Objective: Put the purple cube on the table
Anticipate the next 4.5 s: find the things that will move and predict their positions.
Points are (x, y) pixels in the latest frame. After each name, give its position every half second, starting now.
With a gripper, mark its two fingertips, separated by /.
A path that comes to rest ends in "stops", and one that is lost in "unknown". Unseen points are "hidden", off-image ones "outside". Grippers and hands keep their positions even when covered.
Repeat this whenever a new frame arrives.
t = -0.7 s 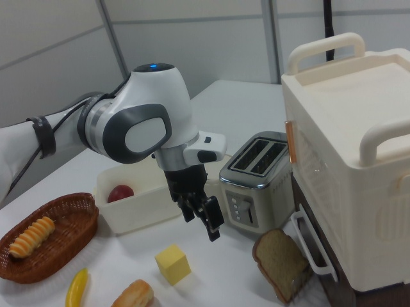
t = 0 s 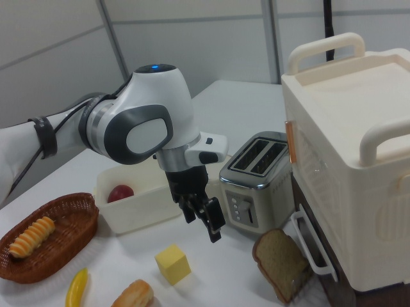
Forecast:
black robot gripper: (191, 221)/(216, 239) (210, 251)/(238, 273) (229, 280)/(259, 306) outside outside outside (194, 270)/(214, 293) (182, 246)/(204, 266) (170, 222)/(195, 239) (163, 209)/(189, 224)

